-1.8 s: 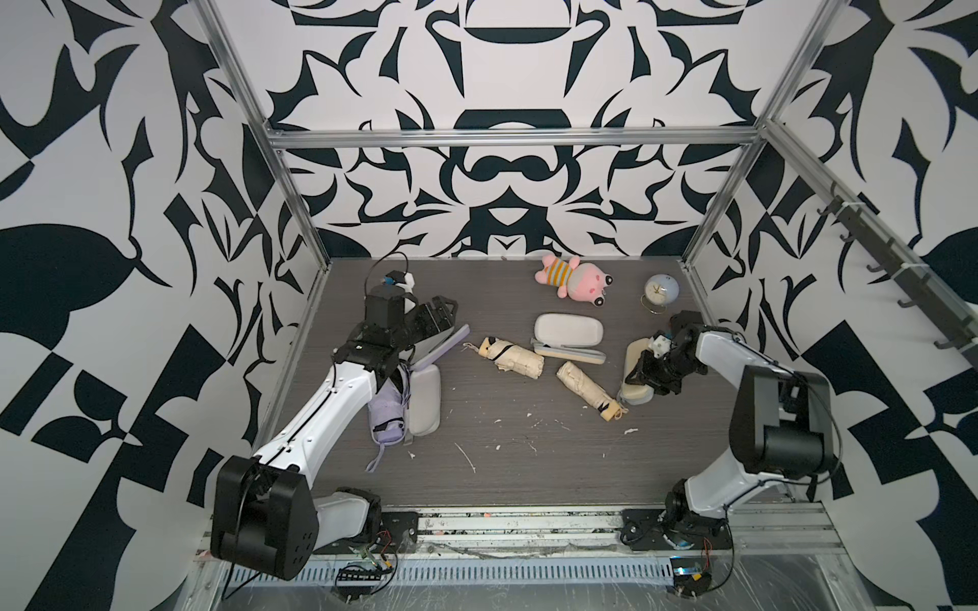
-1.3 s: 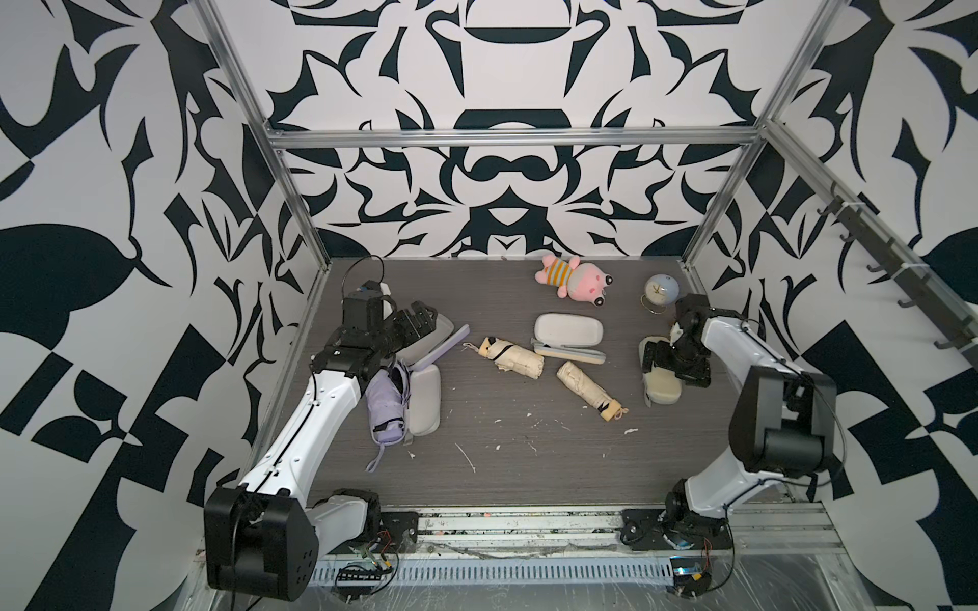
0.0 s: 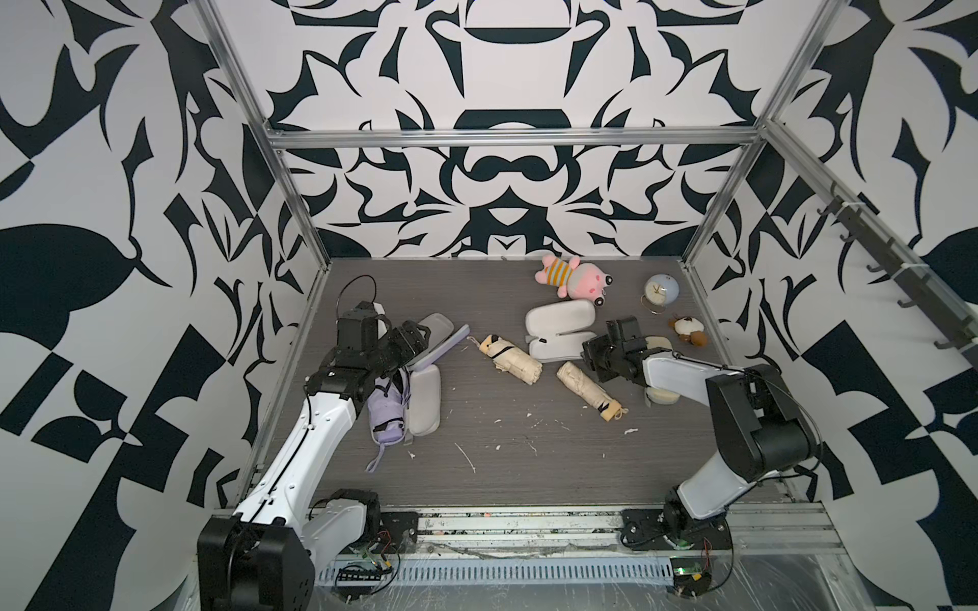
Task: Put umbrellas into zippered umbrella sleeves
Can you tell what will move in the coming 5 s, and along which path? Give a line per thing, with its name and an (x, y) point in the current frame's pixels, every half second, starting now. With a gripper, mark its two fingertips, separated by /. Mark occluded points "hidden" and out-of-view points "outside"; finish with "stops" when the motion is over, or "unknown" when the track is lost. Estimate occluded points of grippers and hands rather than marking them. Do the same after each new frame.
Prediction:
beige zippered sleeve with grey lining: (561, 331) (516, 313) (509, 422) (508, 422) (507, 422) (509, 422) (515, 422) (521, 424) (523, 426) stops
beige folded umbrella: (590, 391) (590, 391) (590, 391) (590, 391) (590, 391) (564, 374) (537, 405) (534, 426) stops
left gripper: (429, 341)/(425, 327) (439, 331)/(437, 318) (484, 393)/(483, 380) (486, 402)/(484, 389) (486, 410)/(483, 396) (486, 417)/(483, 406) (488, 421)/(487, 410) (493, 423)/(492, 412) (496, 423)/(496, 412) (498, 422)/(498, 411) (521, 411)/(519, 401)
right gripper: (587, 359)/(585, 345) (547, 310)/(552, 302) (536, 400)/(538, 390) (559, 394)/(570, 383) (574, 392)/(591, 381) (554, 375)/(571, 370) (528, 399)/(545, 396) (525, 422)/(542, 419) (523, 427)/(542, 426) (523, 419)/(542, 418) (545, 412)/(559, 399)

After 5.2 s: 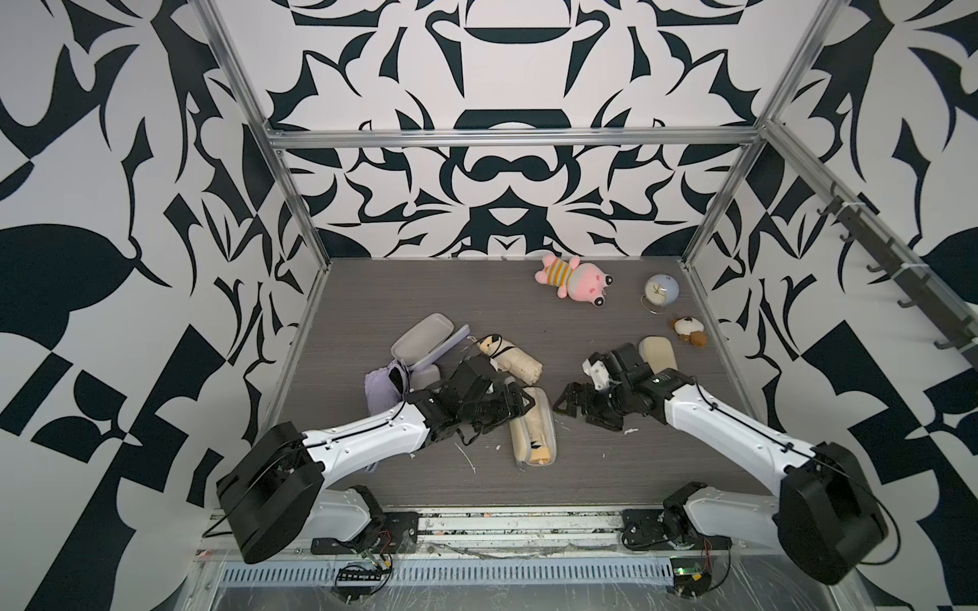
beige zippered sleeve with grey lining: (532, 426) (537, 423) (541, 422) (535, 407) (533, 383) (530, 365) (521, 375) (513, 384) (506, 390) (504, 393) (500, 397)
left gripper: (532, 406)/(529, 396) (542, 414)/(534, 404) (538, 417)/(532, 408) (534, 407)/(526, 398) (527, 391)/(518, 382) (519, 379)/(508, 370) (509, 385)/(499, 374) (498, 392)/(489, 378) (490, 396)/(482, 381) (486, 396)/(478, 382) (463, 345)/(458, 330)
right gripper: (556, 409)/(567, 391) (550, 411)/(563, 398) (539, 428)/(550, 415) (535, 414)/(545, 404) (531, 391)/(539, 384) (527, 373)/(535, 369) (525, 377)/(534, 371) (524, 381)/(532, 373) (519, 383)/(528, 374) (509, 382)/(518, 374) (509, 386)/(516, 377)

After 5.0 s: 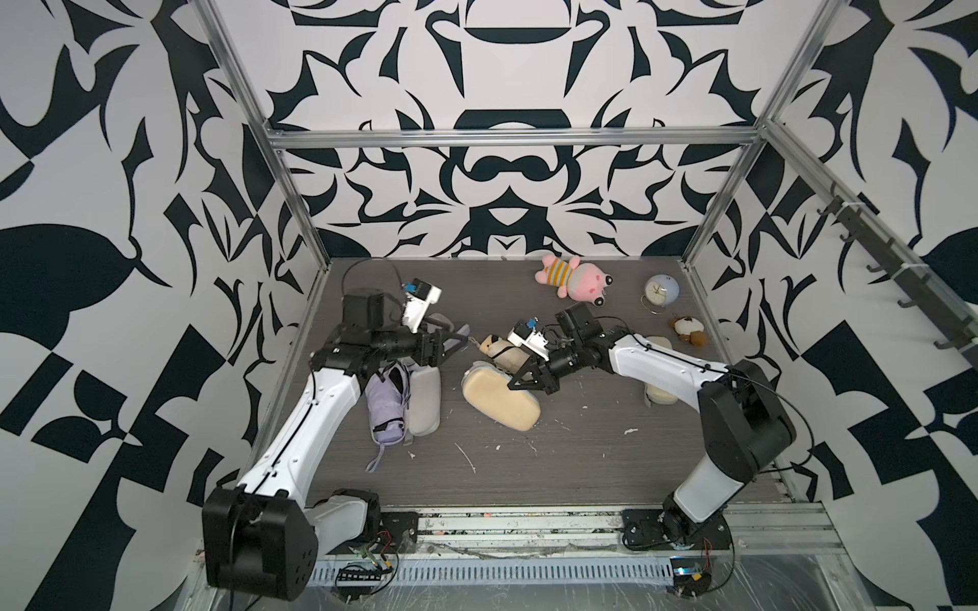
beige zippered sleeve with grey lining: (500, 397) (498, 356) (477, 353) (476, 348) (484, 356) (486, 361) (487, 365) (487, 363) (486, 360) (487, 350) (484, 341)
left gripper: (463, 345)/(458, 330) (471, 367)/(466, 356) (491, 341)/(480, 336) (488, 336)/(479, 332) (497, 346)/(488, 340) (498, 352)/(490, 345) (500, 357)/(492, 350) (501, 355)/(492, 348) (501, 351)/(492, 345) (501, 342)/(492, 339) (491, 327)/(483, 327)
right gripper: (509, 386)/(516, 377) (510, 351)/(518, 345) (492, 350)/(498, 344) (515, 366)/(520, 358) (512, 376)/(516, 369) (511, 374)/(515, 366) (510, 371)/(513, 364) (505, 392)/(509, 385) (499, 409)/(504, 401) (491, 408)/(495, 400) (501, 380)/(507, 375)

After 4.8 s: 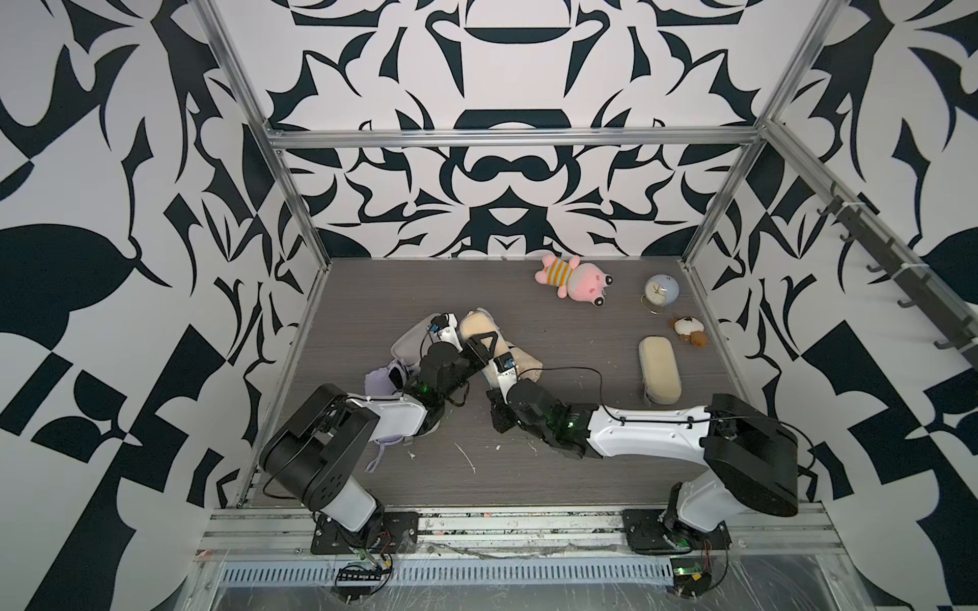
beige zippered sleeve with grey lining: (484, 345) (483, 335) (494, 331) (510, 336) (510, 344) (506, 343) (504, 339) (504, 339) (503, 338) (506, 338) (514, 338)
left gripper: (497, 335)/(487, 333) (485, 319)/(477, 320) (496, 314)/(488, 317) (481, 331)/(473, 326) (480, 340)/(473, 333) (481, 339)/(473, 334) (478, 338)/(471, 333) (478, 337)/(471, 333) (479, 336)/(471, 333) (482, 338)/(474, 335) (492, 341)/(482, 338)
right gripper: (491, 396)/(495, 390) (512, 363)/(521, 358) (515, 344)/(524, 342) (532, 342)/(541, 338) (533, 347)/(543, 340) (537, 367)/(546, 361) (538, 375)/(546, 369) (531, 355)/(537, 349) (524, 359)/(531, 353) (516, 349)/(525, 344) (511, 338)/(522, 336)

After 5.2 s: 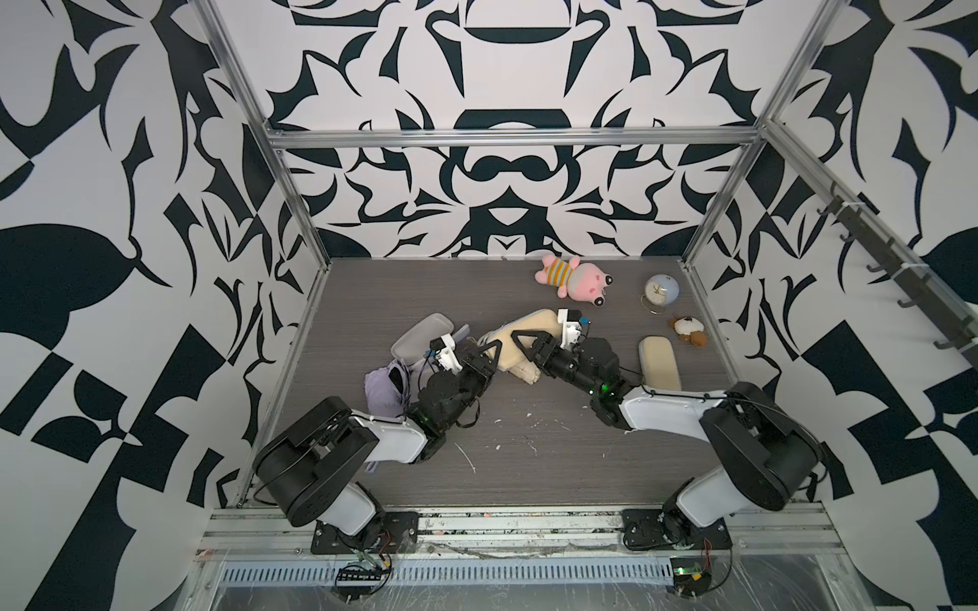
beige zippered sleeve with grey lining: (521, 339) (527, 344) (506, 376) (503, 377) (489, 354) (495, 354) stops
left gripper: (501, 342)/(491, 341) (468, 327)/(462, 319) (501, 341)/(492, 333) (503, 342)/(493, 335) (484, 321)/(475, 316) (491, 319)/(481, 315) (491, 319)/(482, 314) (485, 316)/(476, 312) (480, 312)/(471, 307) (491, 313)/(482, 308) (493, 313)/(484, 308)
right gripper: (512, 333)/(523, 331) (521, 341)/(530, 336) (498, 377)/(507, 368) (499, 381)/(508, 372) (524, 388)/(531, 380) (515, 386)/(520, 380) (515, 382)/(519, 376) (508, 390)/(512, 384) stops

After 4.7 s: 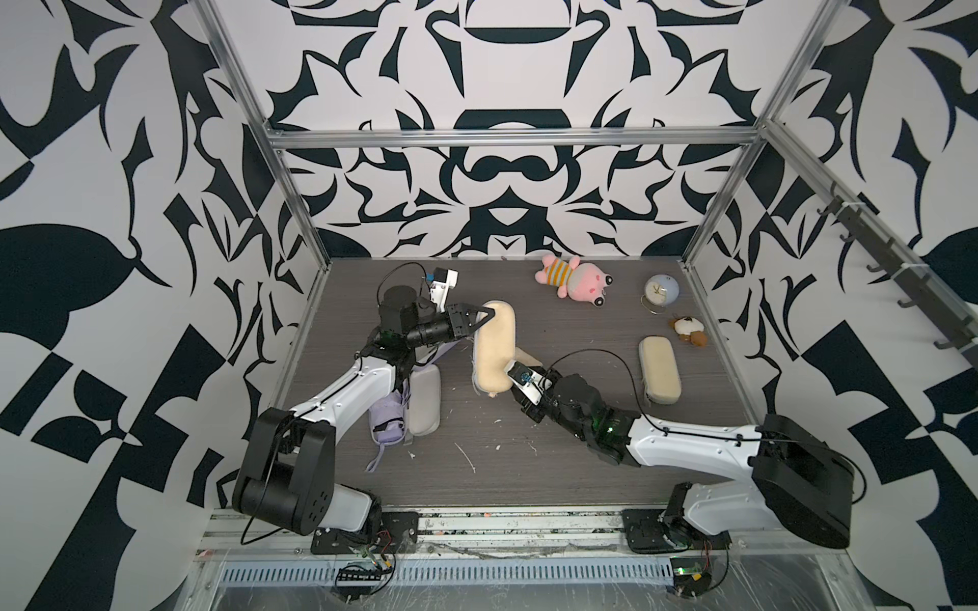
beige zippered sleeve with grey lining: (494, 348) (492, 347) (491, 346) (486, 351) (475, 352) (470, 351) (468, 352) (467, 353) (484, 346) (498, 341) (514, 337)
left gripper: (495, 313)/(486, 309) (492, 313)/(483, 308) (489, 312)/(480, 307) (483, 317)/(474, 314) (470, 318)/(461, 316) (463, 318)/(455, 316) (459, 319)/(452, 318) (456, 321)/(449, 319) (476, 313)/(469, 311) (472, 321)/(471, 307) (499, 365)/(493, 353)
right gripper: (510, 391)/(515, 383) (506, 394)/(511, 386) (501, 396)/(506, 388) (485, 398)/(491, 392) (466, 399)/(474, 394) (462, 400)/(469, 395) (471, 397)/(479, 392) (488, 389)/(497, 383) (492, 369)/(501, 363) (497, 355)/(506, 349) (508, 345)/(518, 342)

